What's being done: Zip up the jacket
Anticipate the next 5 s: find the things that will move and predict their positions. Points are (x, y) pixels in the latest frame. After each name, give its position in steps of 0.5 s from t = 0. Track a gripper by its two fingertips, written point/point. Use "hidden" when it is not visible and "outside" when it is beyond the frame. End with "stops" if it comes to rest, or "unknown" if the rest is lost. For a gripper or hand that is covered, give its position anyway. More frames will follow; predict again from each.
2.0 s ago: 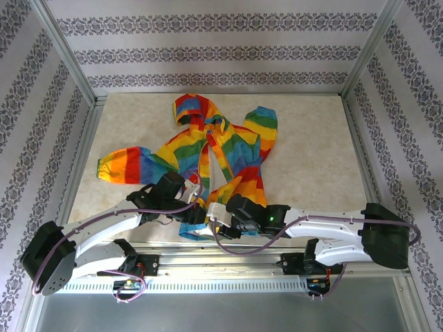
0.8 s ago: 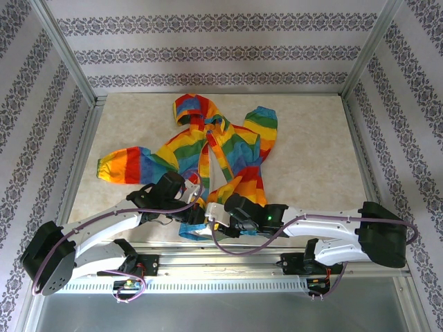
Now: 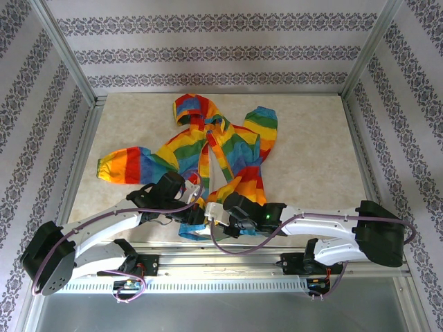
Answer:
robot's left gripper: (207, 221)/(207, 221) (207, 221)/(207, 221) (207, 221)/(207, 221) (206, 219)/(208, 220) (196, 212)/(205, 214) (195, 214)/(202, 213) (203, 220)/(208, 219) (205, 221)/(205, 221) (202, 224)/(202, 224) (201, 224)/(201, 224) (200, 220)/(200, 220)
robot's right gripper: (217, 220)/(217, 220) (214, 221)/(215, 217) (213, 219)/(213, 219) (213, 216)/(213, 216) (209, 215)/(209, 215) (210, 217)/(210, 217) (210, 218)/(210, 218) (210, 216)/(210, 216) (210, 211)/(210, 211) (209, 203)/(209, 203) (211, 180)/(211, 180)

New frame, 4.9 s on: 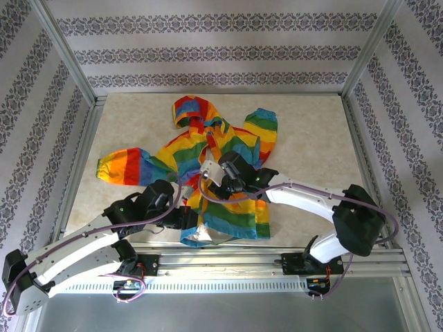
rainbow striped jacket: (206, 168) (207, 169) (209, 170) (212, 171) (217, 169) (220, 165) (221, 159) stops
robot's left gripper: (200, 221)/(200, 221) (200, 216)/(200, 216) (200, 212)/(200, 212) (201, 209)/(201, 209) (201, 209)/(201, 209) (197, 205)/(197, 205) (193, 199)/(193, 199) (191, 198)/(191, 198) (190, 201)/(190, 201) (176, 209)/(185, 209) (154, 191)/(169, 191)
robot's right gripper: (210, 185)/(210, 185) (215, 161)/(215, 161) (222, 144)/(222, 144) (229, 132)/(229, 132) (234, 124)/(234, 124) (242, 109)/(242, 109) (248, 96)/(248, 96) (246, 94)/(247, 94) (246, 96)/(246, 96) (244, 94)/(254, 89) (251, 100)/(264, 93)

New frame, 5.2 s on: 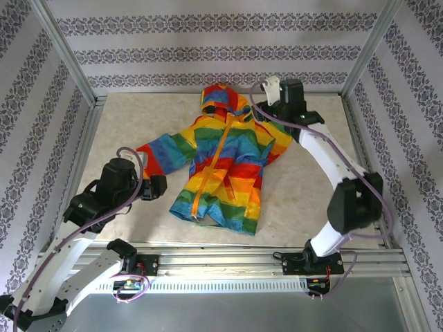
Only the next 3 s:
robot's left gripper: (145, 179)/(163, 180) (121, 157)/(151, 160) (126, 165)/(155, 168) (123, 169)/(149, 170) (133, 157)/(157, 159) (133, 156)/(156, 157) (132, 155)/(155, 156)
robot's right gripper: (256, 106)/(272, 100) (273, 140)/(297, 133) (288, 156)/(313, 156) (287, 155)/(312, 156) (285, 155)/(308, 155) (287, 148)/(311, 149) (287, 148)/(311, 149)

